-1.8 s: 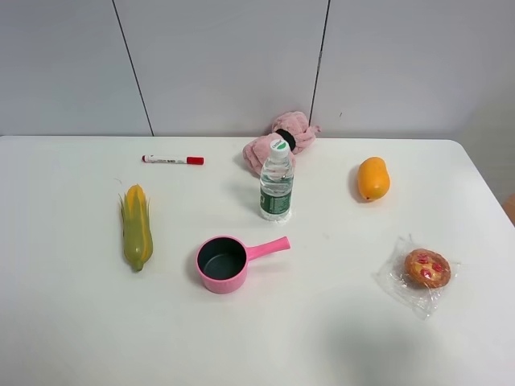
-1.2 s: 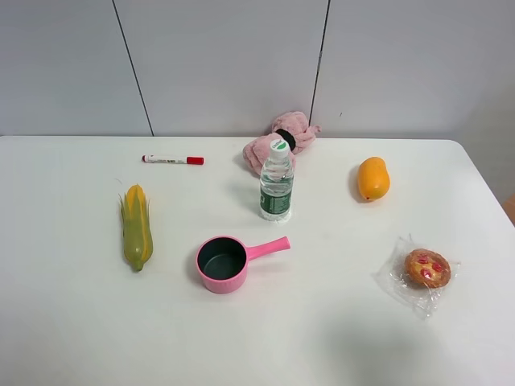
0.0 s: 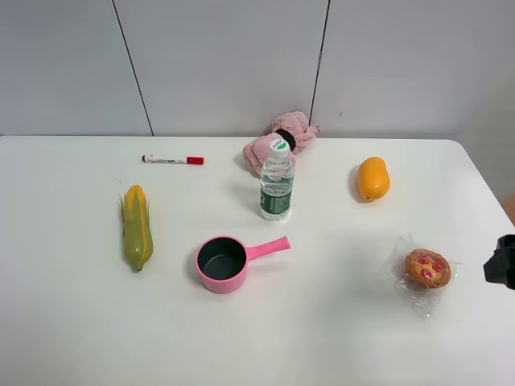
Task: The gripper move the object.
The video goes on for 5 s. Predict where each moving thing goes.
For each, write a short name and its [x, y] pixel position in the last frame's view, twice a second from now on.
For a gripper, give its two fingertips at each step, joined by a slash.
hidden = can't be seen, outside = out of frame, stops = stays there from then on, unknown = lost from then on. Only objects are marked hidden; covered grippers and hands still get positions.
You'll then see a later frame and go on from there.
plastic-wrapped fruit tart: [427, 269] [427, 269] [427, 269] [427, 269] [429, 272] [432, 234] [434, 176] [317, 167] [227, 228] [214, 239] [212, 244]
black robot gripper: [492, 280]/[513, 281] [464, 269]/[503, 271] [436, 259]/[490, 260] [413, 264]/[471, 267] [410, 276]/[455, 276] [410, 243]/[444, 234] [409, 188]/[435, 171] [303, 193]/[321, 167] [228, 264]/[231, 235] [215, 275]/[218, 245] [208, 276]/[219, 249]

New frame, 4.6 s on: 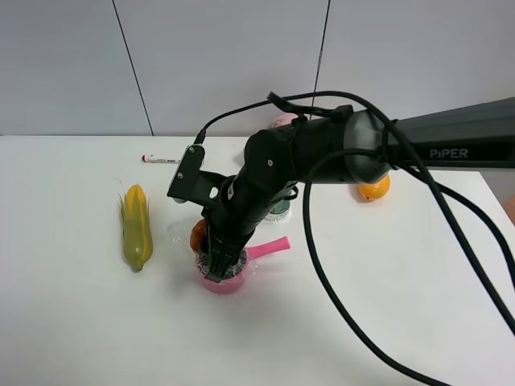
plastic-wrapped fruit tart: [212, 240] [212, 245] [212, 250] stops
black robot gripper: [213, 276]/[216, 246] [207, 275]/[219, 249] [201, 275]/[222, 253] [200, 279]/[227, 248] [244, 259]/[259, 223] [359, 196]/[371, 164] [466, 149]/[485, 121] outside outside outside outside

